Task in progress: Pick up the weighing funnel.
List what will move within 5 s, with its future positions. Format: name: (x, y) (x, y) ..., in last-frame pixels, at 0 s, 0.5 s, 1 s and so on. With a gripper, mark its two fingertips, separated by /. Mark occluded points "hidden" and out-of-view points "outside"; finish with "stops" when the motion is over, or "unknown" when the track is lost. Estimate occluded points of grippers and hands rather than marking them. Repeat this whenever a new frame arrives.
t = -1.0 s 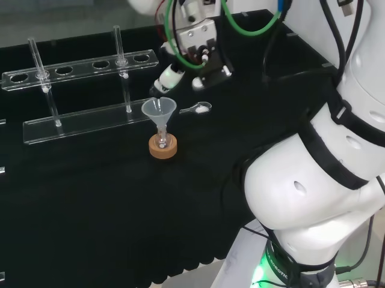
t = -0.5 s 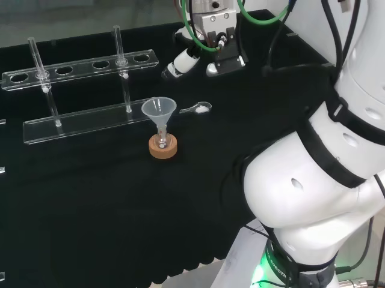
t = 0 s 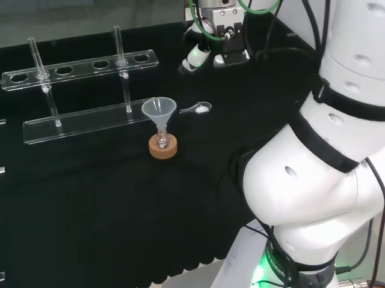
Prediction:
robot gripper: (182, 71)/(185, 41) (194, 84)/(196, 55) (200, 104)/(202, 77) (202, 112)/(200, 87) (200, 116)/(198, 92) (200, 117)/(197, 95) (200, 119)/(197, 98) (200, 119)/(197, 99) (200, 119)/(198, 100) (201, 118)/(199, 102) (202, 115)/(200, 102)

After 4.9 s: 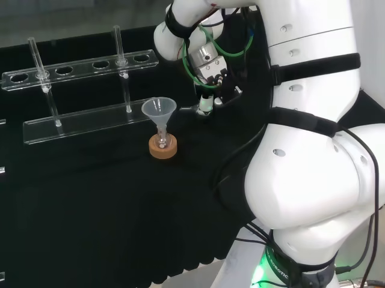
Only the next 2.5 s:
clear glass weighing funnel: (197, 109) (199, 99) (201, 92) (202, 86) (202, 79) (202, 74)
robot gripper: (202, 117)/(200, 104) (204, 106)/(202, 93) (207, 98)/(205, 86) (208, 93)/(206, 80) (208, 87)/(207, 74) (208, 83)/(207, 69)

